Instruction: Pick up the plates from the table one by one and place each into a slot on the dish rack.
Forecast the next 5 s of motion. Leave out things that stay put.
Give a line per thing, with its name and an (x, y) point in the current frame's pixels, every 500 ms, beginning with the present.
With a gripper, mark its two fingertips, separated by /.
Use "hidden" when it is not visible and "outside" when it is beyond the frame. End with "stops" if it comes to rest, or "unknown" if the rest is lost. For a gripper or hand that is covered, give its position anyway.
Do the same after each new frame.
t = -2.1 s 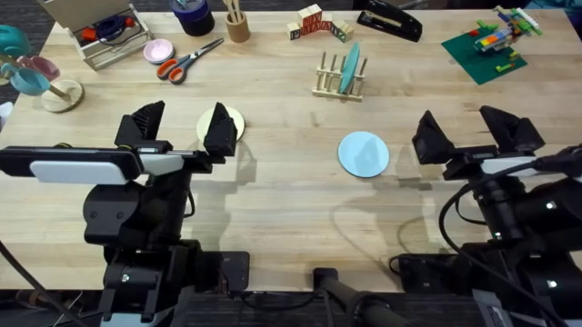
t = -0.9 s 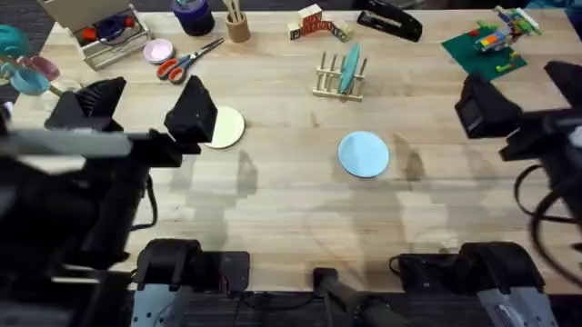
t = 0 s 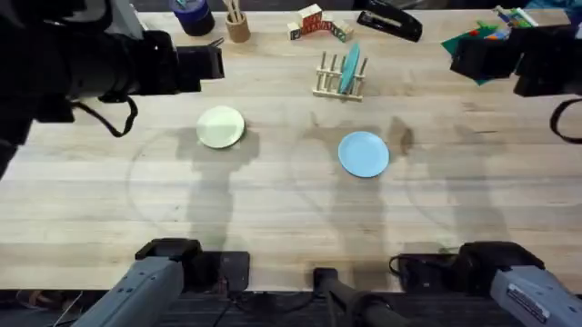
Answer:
robot's left gripper: (147, 67)/(204, 64) (172, 70)/(172, 70) (175, 93)/(175, 93) (194, 107)/(194, 107) (203, 115)/(203, 115) (207, 119)/(207, 119) (212, 117)/(212, 117) stops
robot's right gripper: (464, 50)/(526, 48) (464, 50)/(526, 47) (464, 50)/(526, 47) (464, 50)/(526, 47) (463, 50)/(526, 47) (464, 50)/(526, 47) (464, 50)/(526, 47) (457, 48)/(515, 50) (374, 67)/(417, 77) (289, 80)/(329, 85) (253, 97)/(292, 101)

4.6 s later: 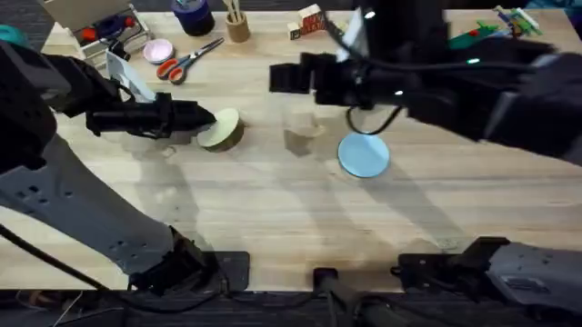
pale yellow plate: (218, 128) (218, 128) (218, 128) (218, 128) (218, 128) (217, 127) (235, 119) (258, 110) (296, 84) (352, 40) (386, 20)
robot's left gripper: (212, 117)/(212, 117) (212, 117)/(212, 117) (212, 117)/(212, 117) (212, 117)/(212, 117) (212, 117)/(212, 117) (212, 116)/(212, 116) (212, 116)/(212, 116) (202, 102)/(202, 102) (229, 88)/(229, 88) (251, 93)/(251, 93) (228, 77)/(277, 105)
robot's right gripper: (279, 83)/(319, 88) (248, 98)/(286, 103) (221, 100)/(258, 112) (211, 111)/(245, 130) (207, 113)/(237, 132) (223, 127)/(224, 127) (223, 128)/(223, 128) (250, 121)/(250, 121) (307, 86)/(307, 86) (370, 24)/(370, 24) (405, 10)/(405, 10)

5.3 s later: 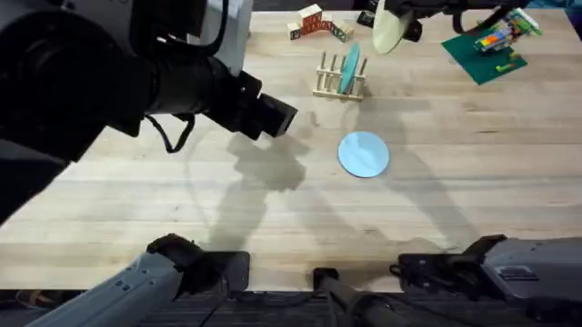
pale yellow plate: (392, 21) (373, 12) (348, 27) (335, 44) (334, 53) (329, 65) stops
robot's right gripper: (408, 9)/(408, 9) outside (358, 19)/(358, 19) (343, 35)/(343, 35) (343, 40)/(343, 40) (337, 54)/(337, 54) (335, 63)/(335, 63) (330, 63)/(341, 63) (346, 9)/(368, 11) (369, 19)/(436, 12) (443, 41)/(520, 41)

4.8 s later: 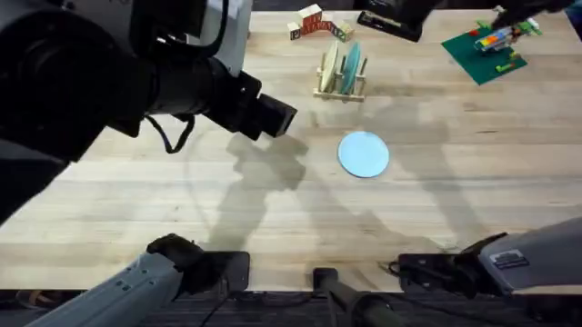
robot's left gripper: (227, 78)/(276, 106) (228, 76)/(277, 102) (245, 90)/(265, 99) (292, 99)/(292, 99) (331, 106)/(331, 106) (343, 126)/(344, 126) (354, 136)/(354, 136) (357, 144)/(357, 144) (357, 155)/(357, 155) stops
robot's right gripper: (421, 26)/(497, 21) (450, 76)/(518, 83) (440, 112)/(497, 115) (439, 112)/(496, 115) (439, 112)/(496, 115) (439, 112)/(496, 115) (439, 113)/(495, 115) stops

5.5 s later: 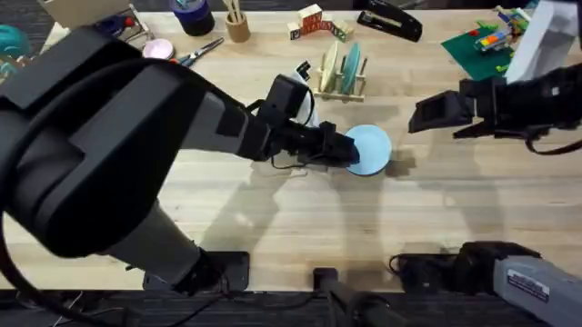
light blue plate: (366, 150) (366, 150) (366, 150) (366, 150) (366, 148) (377, 137) (389, 126) (408, 109) (433, 73) (428, 36) (399, 22)
robot's left gripper: (356, 158)/(356, 158) (356, 158)/(356, 158) (356, 158)/(356, 158) (356, 157)/(356, 157) (356, 157)/(356, 157) (356, 157)/(356, 157) (344, 149)/(344, 149) (299, 147)/(299, 147) (262, 98)/(262, 98) (230, 81)/(281, 102) (230, 81)/(281, 101)
robot's right gripper: (415, 128)/(456, 133) (397, 136)/(429, 144) (378, 140)/(402, 149) (369, 145)/(390, 153) (372, 149)/(372, 149) (372, 151)/(372, 151) (386, 141)/(386, 141) (420, 115)/(420, 115) (445, 75)/(445, 75) (447, 41)/(447, 41) (405, 23)/(405, 23)

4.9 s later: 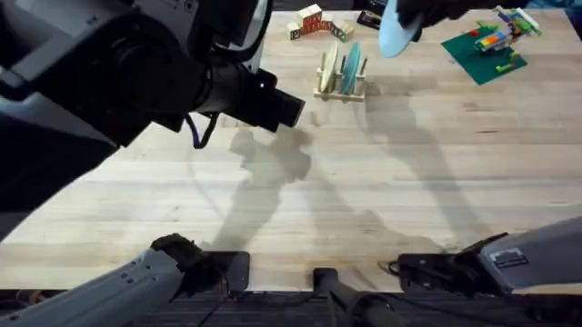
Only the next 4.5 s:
light blue plate: (401, 20) (391, 28) (384, 36) (379, 42) (374, 49) (366, 59) (362, 67) stops
robot's right gripper: (412, 21)/(412, 21) (398, 32)/(398, 32) (400, 31)/(400, 31) (396, 35)/(396, 35) (382, 47)/(382, 47) (372, 56)/(372, 56) (369, 60)/(369, 60) (369, 61)/(370, 61) (368, 60)/(372, 61) (371, 56)/(377, 57)

